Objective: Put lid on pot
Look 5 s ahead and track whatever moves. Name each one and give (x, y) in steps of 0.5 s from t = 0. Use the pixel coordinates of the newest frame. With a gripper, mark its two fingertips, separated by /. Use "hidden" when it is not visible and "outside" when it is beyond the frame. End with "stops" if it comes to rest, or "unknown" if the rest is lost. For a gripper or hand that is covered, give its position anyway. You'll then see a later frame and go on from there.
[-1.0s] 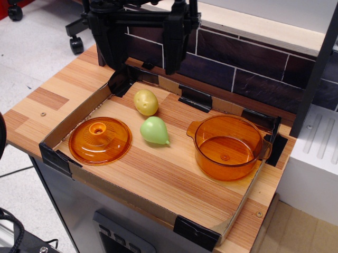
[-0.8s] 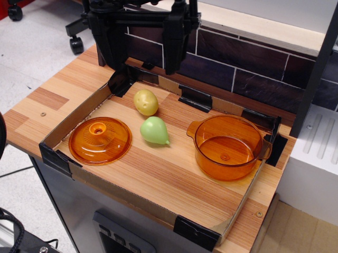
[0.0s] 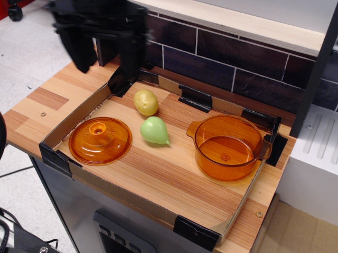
orange transparent lid: (100, 140) (100, 140) (100, 140) (100, 140) (100, 140) (99, 140) (98, 139) (98, 129) (119, 116) (167, 101) (203, 108)
black robot gripper: (85, 71)/(132, 80) (72, 85)/(112, 98) (71, 106)/(103, 118) (76, 123)/(106, 136) (77, 136)/(108, 149) (80, 134)/(105, 144) (84, 130)/(101, 135) (84, 118)/(102, 124) (104, 104)/(124, 109) (153, 88)/(176, 92) (192, 96)/(215, 102)

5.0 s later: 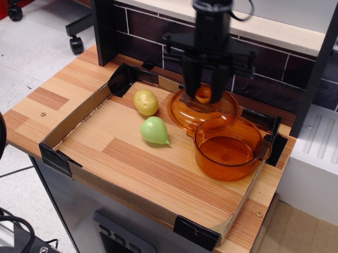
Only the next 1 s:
orange transparent lid: (203, 108) (222, 132) (228, 139)
black robot gripper: (192, 96)/(215, 102) (210, 122)/(233, 128) (215, 129)/(239, 135)

